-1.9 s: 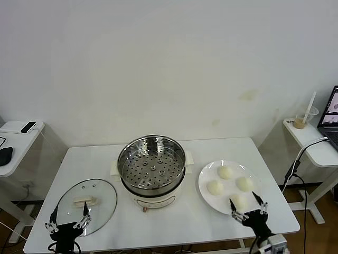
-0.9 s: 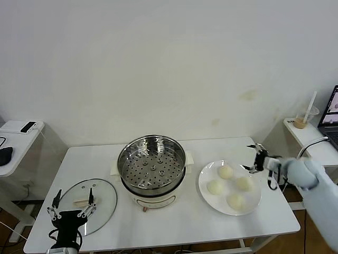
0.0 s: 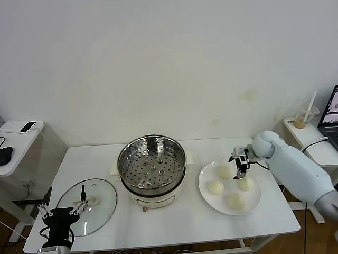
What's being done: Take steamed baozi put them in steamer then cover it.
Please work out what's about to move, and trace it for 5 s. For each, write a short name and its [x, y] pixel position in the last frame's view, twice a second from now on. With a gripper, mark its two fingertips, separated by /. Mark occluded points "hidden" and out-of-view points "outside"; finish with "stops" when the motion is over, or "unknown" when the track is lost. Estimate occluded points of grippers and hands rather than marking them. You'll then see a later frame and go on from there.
white steamed bun: [226, 172] [226, 172] [226, 172] [226, 171] [213, 155] [196, 136] [172, 134] [155, 145] [150, 150] stops
robot's left gripper: [54, 187]/[85, 186] [51, 187]/[81, 186] [50, 186]/[81, 185] [50, 186]/[81, 185] [54, 185]/[84, 184] [53, 184]/[83, 184] [48, 184]/[79, 183] [41, 185]/[72, 184] [39, 185]/[70, 183] [38, 183]/[70, 181] [39, 180]/[71, 178]
robot's right gripper: [229, 163]/[232, 180] [225, 163]/[228, 179] [226, 166]/[229, 180] [227, 167]/[229, 177] [224, 151]/[227, 162] [197, 123]/[202, 136] [163, 131]/[171, 142] [148, 143]/[158, 151] [145, 147]/[155, 154] [144, 143]/[160, 151] [154, 127]/[168, 141]

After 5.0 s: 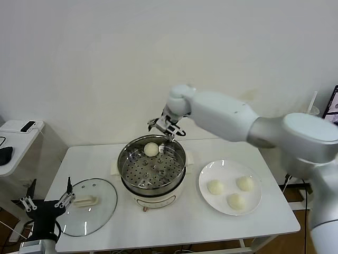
white steamed bun: [215, 187] [215, 187] [215, 187] [215, 187] [215, 187] [215, 187] [214, 182] [212, 167] [189, 147] [163, 141] [142, 153]
robot's left gripper: [39, 180]/[71, 178] [41, 174]/[72, 173] [44, 174]/[75, 173] [42, 176]/[72, 175] [41, 176]/[71, 176] [38, 177]/[69, 176] [38, 176]/[68, 176] [40, 173]/[71, 173] [41, 171]/[72, 171] [37, 171]/[68, 170] [34, 171]/[65, 170]
robot's right gripper: [154, 127]/[168, 141] [195, 131]/[202, 150] [216, 159]/[220, 178] [216, 173]/[221, 191] [214, 178]/[219, 196] [213, 179]/[217, 195] [214, 179]/[218, 192] [212, 155]/[216, 169] [193, 127]/[196, 143] [157, 135]/[160, 150] [140, 148]/[141, 162]

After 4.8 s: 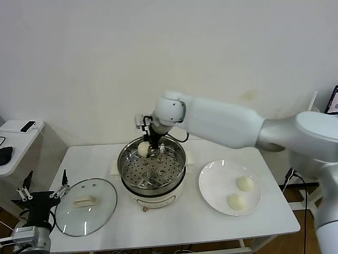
white steamed bun: [145, 149] [136, 158] [135, 161] stops
white steamed bun: [236, 201] [236, 201] [236, 201] [236, 201] [236, 201] [236, 201] [236, 201] [236, 201] [236, 201] [236, 199] [237, 192]
robot's left gripper: [35, 172]/[66, 170] [34, 171]/[65, 170] [34, 171]/[65, 170] [34, 169]/[66, 168] [38, 168]/[69, 168] [43, 172]/[73, 172] stops
robot's right gripper: [144, 144]/[146, 158] [136, 152]/[137, 166] [135, 155]/[136, 171] [141, 147]/[143, 165] [179, 135]/[186, 155] [223, 157]/[230, 177] [237, 184]/[244, 204] [237, 190]/[244, 209] [234, 191]/[240, 209] [234, 193]/[239, 207] [237, 187]/[241, 200]

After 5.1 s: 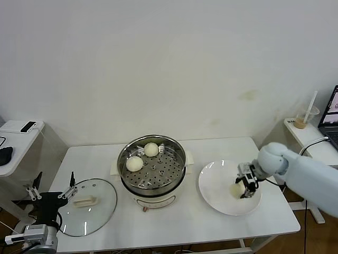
white steamed bun: [238, 190] [227, 157] [192, 139] [171, 157] [149, 175] [147, 178] stops
robot's left gripper: [44, 173]/[74, 173] [43, 172]/[73, 171] [36, 172]/[67, 171] [30, 173]/[61, 171] [25, 173]/[57, 171] [24, 173]/[56, 171] [24, 171]/[56, 170] [28, 168]/[60, 167] [33, 168]/[65, 168] [34, 171]/[65, 171] [34, 172]/[65, 171]
robot's right gripper: [236, 183]/[240, 196] [224, 149]/[228, 163] [187, 133]/[193, 147] [155, 153]/[164, 166] [144, 170]/[156, 179] [140, 173]/[158, 184] [152, 148]/[167, 163] [199, 138]/[207, 157] [241, 158]/[246, 177] [251, 170]/[256, 188] [247, 174]/[252, 191]

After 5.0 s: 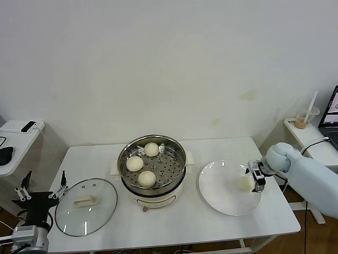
white steamed bun: [245, 184] [244, 183] [245, 180] [242, 166] [213, 141] [178, 140] [165, 149] [165, 155] [165, 161] stops
robot's left gripper: [34, 172]/[65, 171] [35, 172]/[66, 172] [35, 172]/[66, 172] [35, 171]/[66, 171] [38, 170]/[69, 170] [37, 171]/[68, 171] [36, 172]/[67, 172] [36, 171]/[67, 172] [36, 171]/[68, 171] [42, 171]/[72, 171] [54, 175]/[82, 176]
robot's right gripper: [247, 174]/[252, 191] [243, 175]/[247, 192] [243, 177]/[246, 189] [244, 162]/[247, 175] [212, 131]/[216, 145] [172, 131]/[175, 145] [163, 148]/[165, 162] [163, 156]/[165, 170] [163, 148]/[166, 166] [163, 136]/[162, 156] [178, 115]/[164, 134]

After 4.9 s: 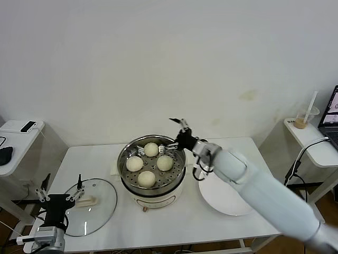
glass lid with cream handle: [86, 207] [86, 207] [86, 207] [86, 207] [86, 207] [86, 207] [86, 207] [85, 206] [82, 204] [65, 195] [64, 177]
robot's left gripper: [51, 174]/[80, 174] [60, 179]/[86, 184] [71, 195]/[84, 208] [81, 193]/[87, 207] [84, 190]/[87, 204] [83, 187]/[85, 200] [82, 182]/[85, 195] [82, 185]/[84, 192] [83, 188]/[83, 189] [67, 179]/[68, 180] [54, 158]/[55, 160]
robot's right gripper: [170, 118]/[159, 138] [233, 125]/[211, 134] [290, 155]/[265, 157] [309, 170]/[282, 169] [319, 177]/[291, 175] [317, 181]/[289, 179] [311, 181]/[283, 180] [306, 181]/[279, 180] [304, 180]/[277, 179] [300, 178]/[273, 178] [296, 180]/[270, 180]

